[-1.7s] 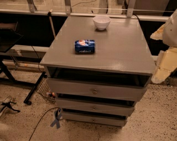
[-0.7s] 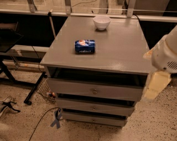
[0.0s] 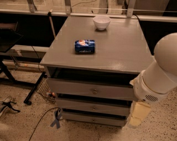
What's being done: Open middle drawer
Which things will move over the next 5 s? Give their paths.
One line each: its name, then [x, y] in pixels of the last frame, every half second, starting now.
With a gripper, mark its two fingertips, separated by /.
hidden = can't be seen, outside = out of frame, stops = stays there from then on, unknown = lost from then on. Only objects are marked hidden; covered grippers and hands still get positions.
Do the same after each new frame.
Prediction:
robot gripper with yellow fingers: [130, 83]/[131, 127] [127, 90]/[127, 132] [124, 98]/[124, 137] [121, 104]/[119, 140] [117, 107]/[114, 140] [114, 110]/[110, 140] [112, 109]/[106, 140] [111, 108]/[105, 139] [113, 106]/[106, 136] [113, 104]/[107, 133] [111, 102]/[106, 129]

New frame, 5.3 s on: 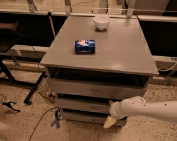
robot gripper with yellow fingers: [110, 101]/[105, 127] [109, 99]/[104, 125] [109, 99]/[104, 123] [108, 100]/[104, 117] [107, 101]/[104, 111] [107, 101]/[105, 109] [107, 102]/[105, 109] [107, 102]/[105, 109] [107, 102]/[105, 109] [107, 102]/[105, 110] [107, 102]/[104, 111]

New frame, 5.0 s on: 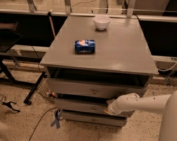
gray wooden drawer: [94, 106] [94, 106] [94, 106] [94, 106] [94, 106] [94, 106] [94, 106] [94, 107] [94, 107] [94, 109] [94, 111]
robot gripper with yellow fingers: [107, 102]/[104, 111] [108, 100]/[104, 115] [109, 99]/[104, 120] [109, 99]/[104, 122] [109, 100]/[104, 120] [109, 101]/[104, 118] [108, 102]/[105, 111] [108, 103]/[105, 112] [108, 103]/[105, 112] [108, 107]/[106, 116] [108, 110]/[106, 119]

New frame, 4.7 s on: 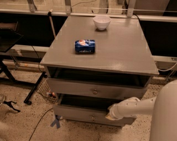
gray wooden drawer: [94, 110] [94, 111] [94, 112] [93, 113] stops
robot gripper with yellow fingers: [108, 108]/[106, 117] [108, 111]/[106, 120] [108, 114]/[106, 122] [108, 116]/[107, 125] stops

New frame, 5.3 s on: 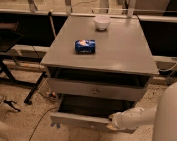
gray wooden drawer: [93, 114] [93, 114] [93, 114] [93, 114] [93, 114] [93, 116] [93, 117] [93, 117] [93, 118] stops
robot gripper with yellow fingers: [109, 117]/[107, 126] [112, 112]/[107, 133] [113, 113]/[107, 134] [111, 115]/[107, 130] [110, 118]/[108, 126] [110, 120]/[108, 129] [110, 122]/[108, 131] [110, 123]/[108, 132] [110, 124]/[108, 134] [110, 126]/[108, 136] [110, 126]/[108, 136]

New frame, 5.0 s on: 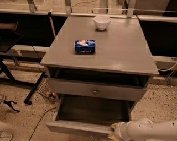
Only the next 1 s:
robot gripper with yellow fingers: [110, 126]/[108, 136] [113, 123]/[109, 140] [116, 117]/[110, 140]

